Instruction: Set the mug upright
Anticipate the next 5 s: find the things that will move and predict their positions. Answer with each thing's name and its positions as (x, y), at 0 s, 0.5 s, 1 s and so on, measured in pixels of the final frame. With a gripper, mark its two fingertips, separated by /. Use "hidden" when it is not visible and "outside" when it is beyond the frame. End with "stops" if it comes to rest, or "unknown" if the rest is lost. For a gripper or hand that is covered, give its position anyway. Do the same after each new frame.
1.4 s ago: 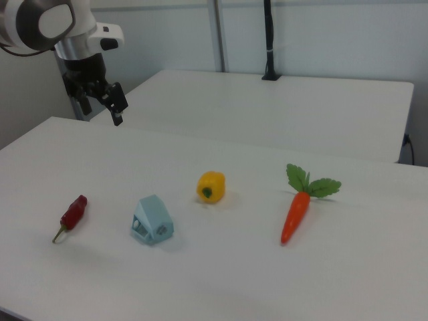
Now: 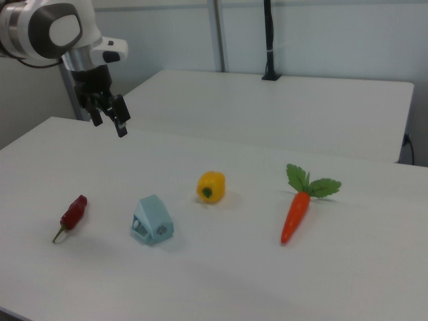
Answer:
light blue mug: (152, 219) (152, 219) (152, 219) (152, 219) (152, 219) (150, 217) (146, 212) (142, 207) (148, 192) (153, 177) (154, 177)
gripper: (123, 135)/(101, 126) (127, 153)/(116, 145) (133, 177)/(127, 171) (146, 190)/(139, 187) (155, 204)/(146, 204) (161, 213)/(154, 215) (161, 213)/(158, 214) (156, 208)/(155, 208) (154, 185)/(152, 185) (165, 161)/(163, 161) (172, 173)/(169, 174)

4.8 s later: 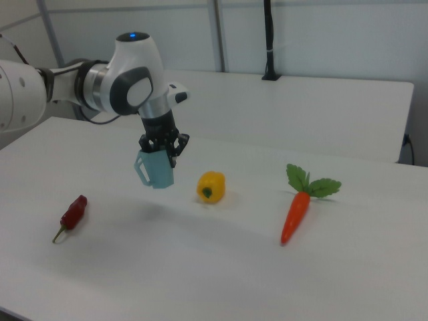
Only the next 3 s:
light blue mug: (156, 169) (151, 186) (149, 189) (148, 192) (146, 195) stops
gripper: (174, 165)/(171, 165) (168, 181)/(165, 181) (162, 188)/(159, 188) (162, 194)/(159, 194) (172, 186)/(145, 188) (151, 150)/(118, 146) (116, 129)/(86, 122)

